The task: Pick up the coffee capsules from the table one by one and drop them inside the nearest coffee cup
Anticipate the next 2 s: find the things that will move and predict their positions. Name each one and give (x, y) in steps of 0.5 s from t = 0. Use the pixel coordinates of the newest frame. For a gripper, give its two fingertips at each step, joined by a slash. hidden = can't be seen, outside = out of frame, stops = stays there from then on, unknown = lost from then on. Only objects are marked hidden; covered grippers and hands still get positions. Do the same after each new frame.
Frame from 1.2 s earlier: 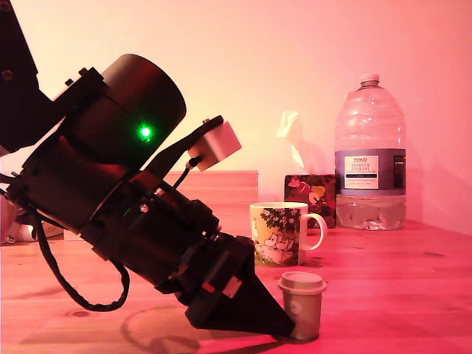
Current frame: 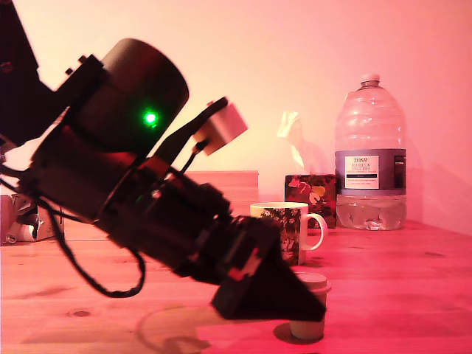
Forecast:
small cup-shaped coffee capsule: (307, 305) (307, 305) (304, 302) (298, 300) (294, 299)
black robot gripper: (323, 315)/(299, 292) (335, 330)/(303, 300) (327, 329)/(309, 310) (318, 324)/(303, 309) (313, 322)/(299, 308)

